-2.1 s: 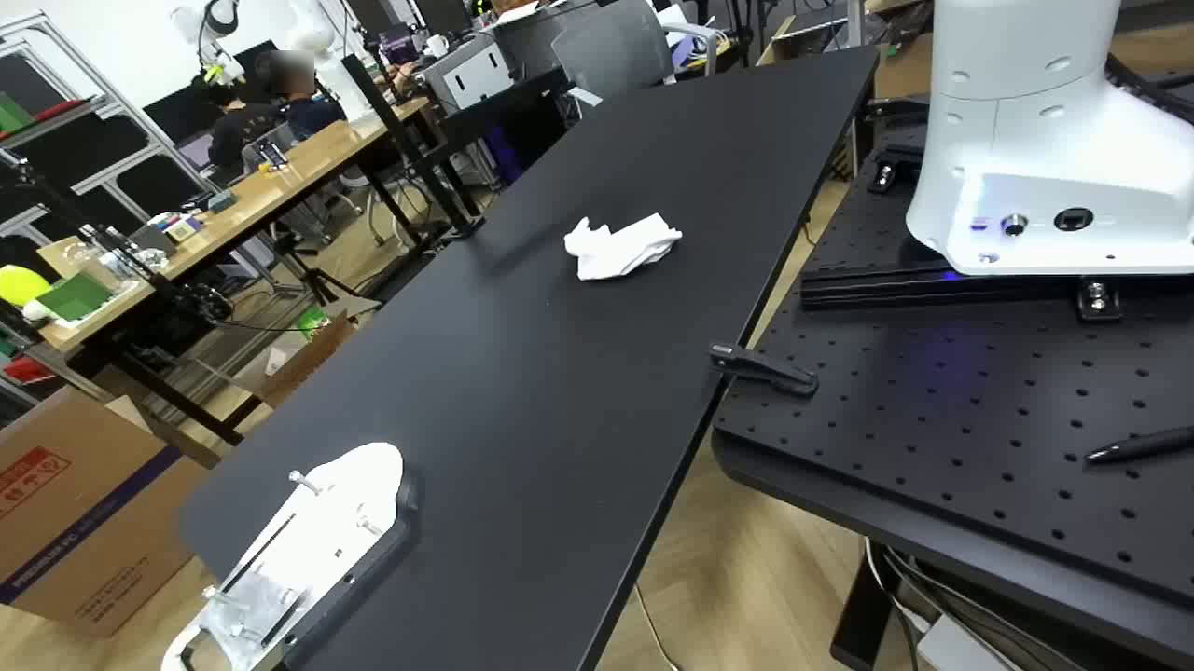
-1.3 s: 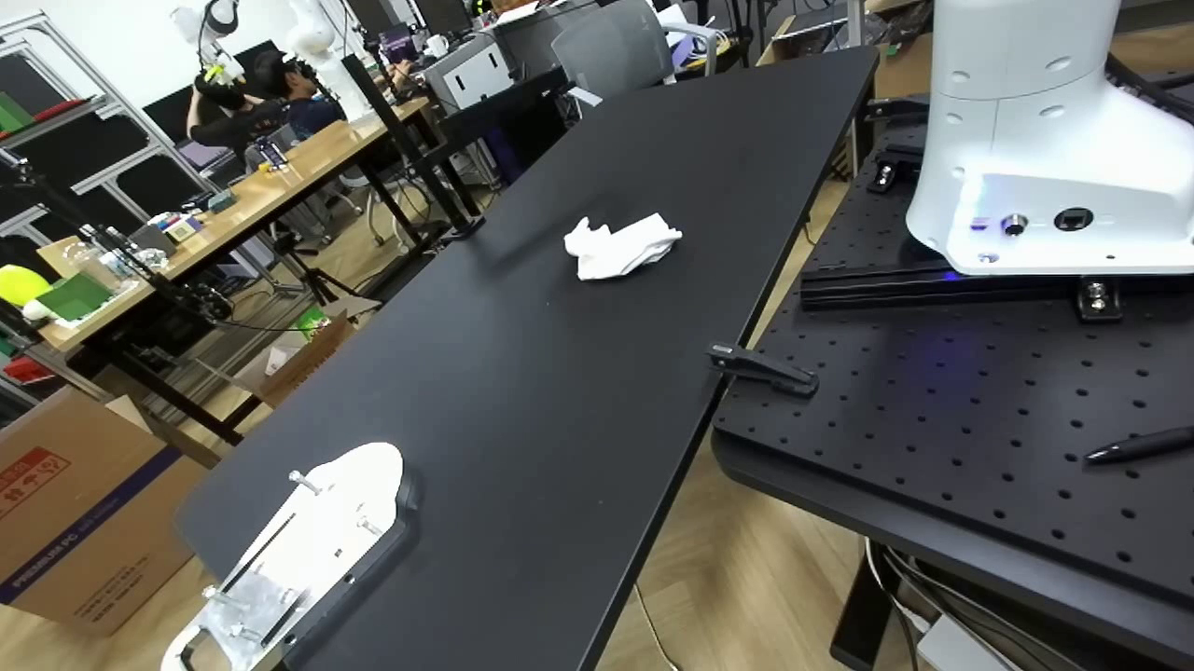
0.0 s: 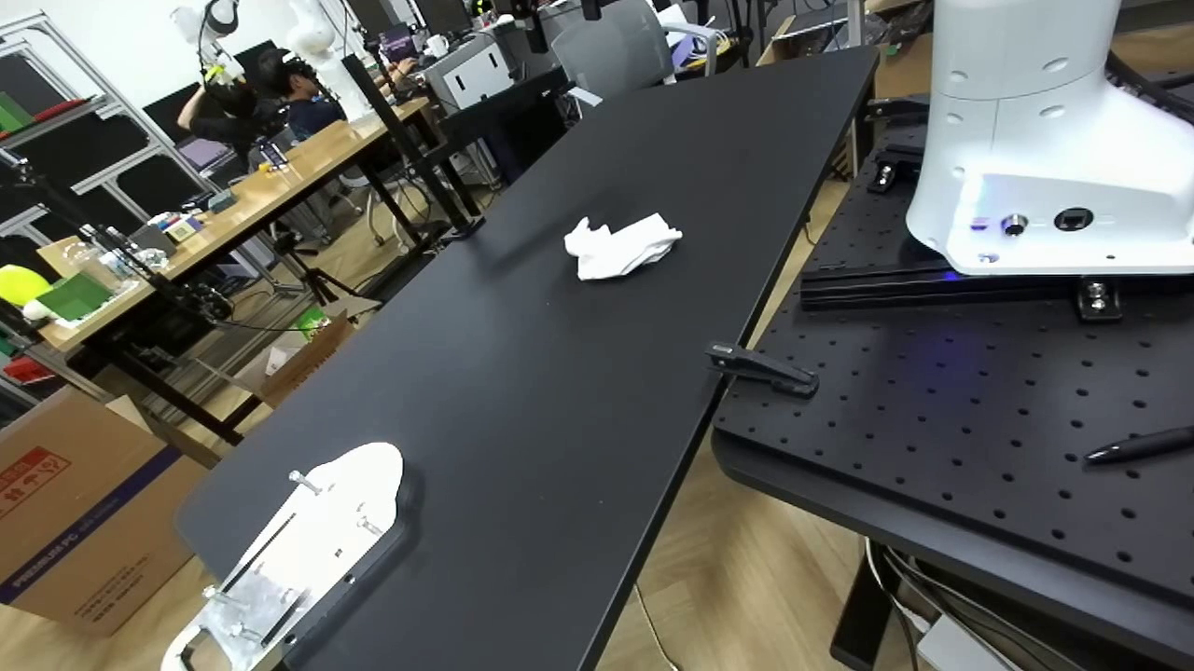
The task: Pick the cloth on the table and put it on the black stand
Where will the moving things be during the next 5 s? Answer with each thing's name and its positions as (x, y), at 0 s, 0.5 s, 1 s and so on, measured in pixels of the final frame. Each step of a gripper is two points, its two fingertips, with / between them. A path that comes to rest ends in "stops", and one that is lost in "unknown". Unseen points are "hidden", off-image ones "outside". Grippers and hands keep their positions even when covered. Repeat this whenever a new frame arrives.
white cloth: (621, 248) (621, 248) (621, 248) (621, 248) (621, 248) (624, 250) (626, 251) (623, 230) (609, 177) (579, 121) (569, 101)
black robot gripper: (541, 50)/(593, 19) (565, 133)/(605, 98) (590, 216)/(618, 177) (592, 238)/(616, 200) (594, 260)/(614, 222) (600, 275)/(614, 244) (607, 279)/(613, 259) (602, 242)/(607, 235) (582, 170)/(587, 164) (553, 108)/(558, 103) (544, 84)/(549, 79)

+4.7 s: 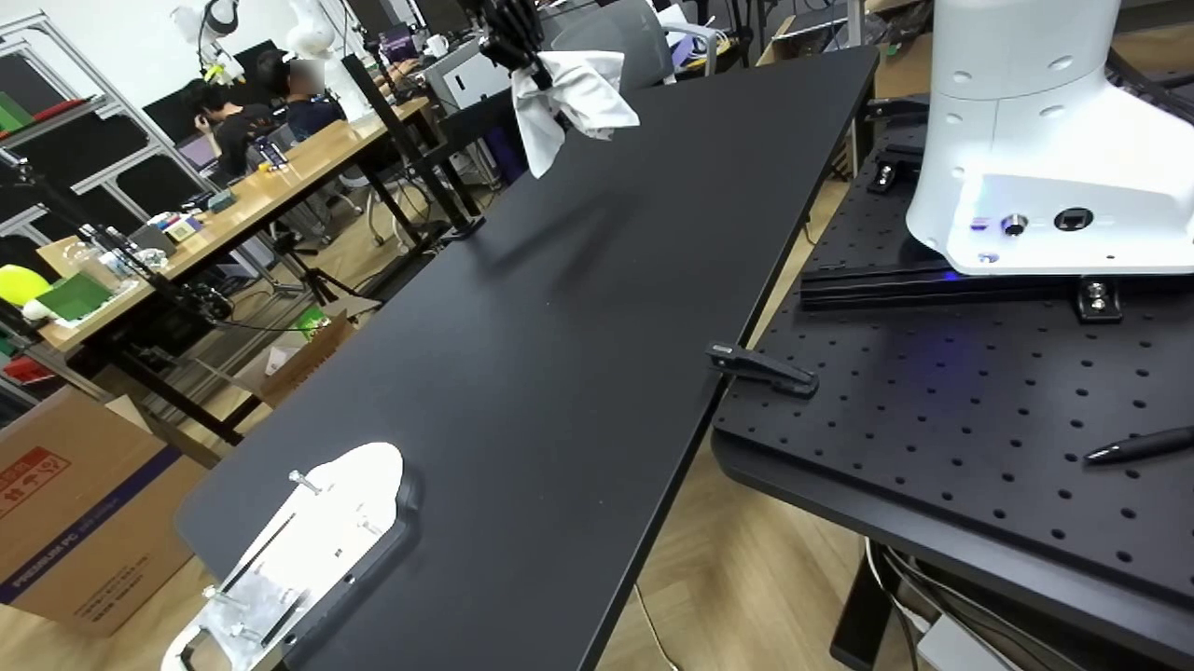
white cloth: (569, 103) (569, 100) (554, 71) (524, 39) (528, 39) (537, 53) (544, 70) (551, 86) (570, 121) (591, 161) (604, 185)
black robot gripper: (543, 88)/(549, 82) (544, 82)/(550, 78) (530, 52)/(536, 48) outside (506, 22)/(511, 19) (510, 37)/(516, 33) (515, 56)/(522, 52) (521, 76)/(529, 71) (509, 71)/(523, 56) (492, 59)/(514, 33) (481, 49)/(512, 16)

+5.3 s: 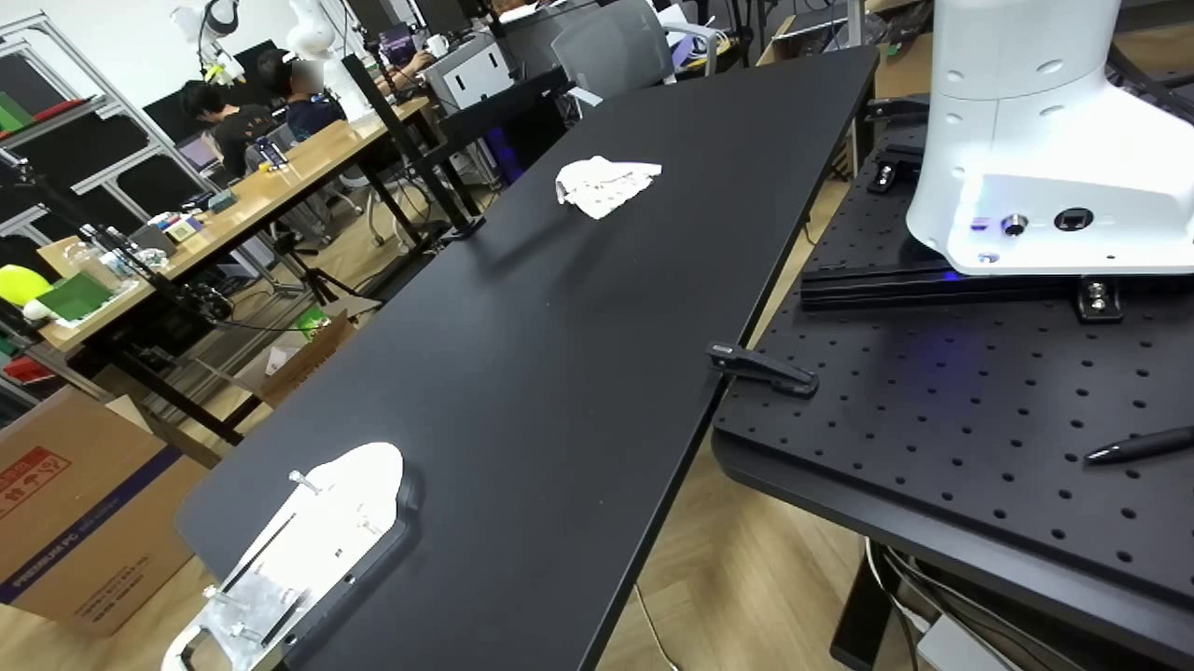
black robot gripper: (481, 45)/(515, 13) (505, 52)/(546, 32) (567, 44)/(610, 20) (569, 63)/(613, 39) (577, 107)/(619, 84) (583, 137)/(624, 114) (578, 144)/(621, 122) (574, 151)/(618, 131) (573, 152)/(617, 134) (577, 147)/(620, 131) (583, 153)/(625, 139)

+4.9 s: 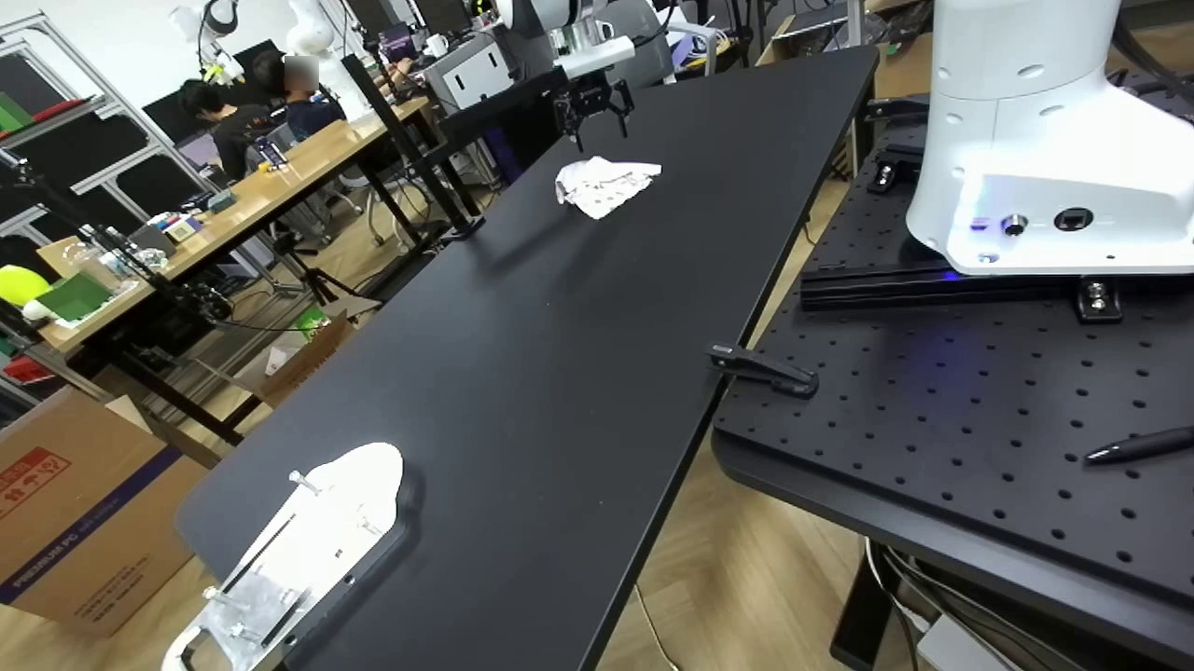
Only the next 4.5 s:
white cloth: (604, 185) (604, 186) (606, 182) (604, 157) (596, 118) (562, 108) (529, 99) (504, 93) (513, 101) (518, 104)
black robot gripper: (582, 151)/(625, 136) (591, 167)/(625, 157) (599, 155)/(612, 152) (586, 116)/(594, 114) (560, 68)/(566, 66) (523, 60)/(529, 57) (485, 51)/(492, 48) (459, 50)/(467, 45) (480, 76)/(491, 68) (489, 92)/(503, 73)

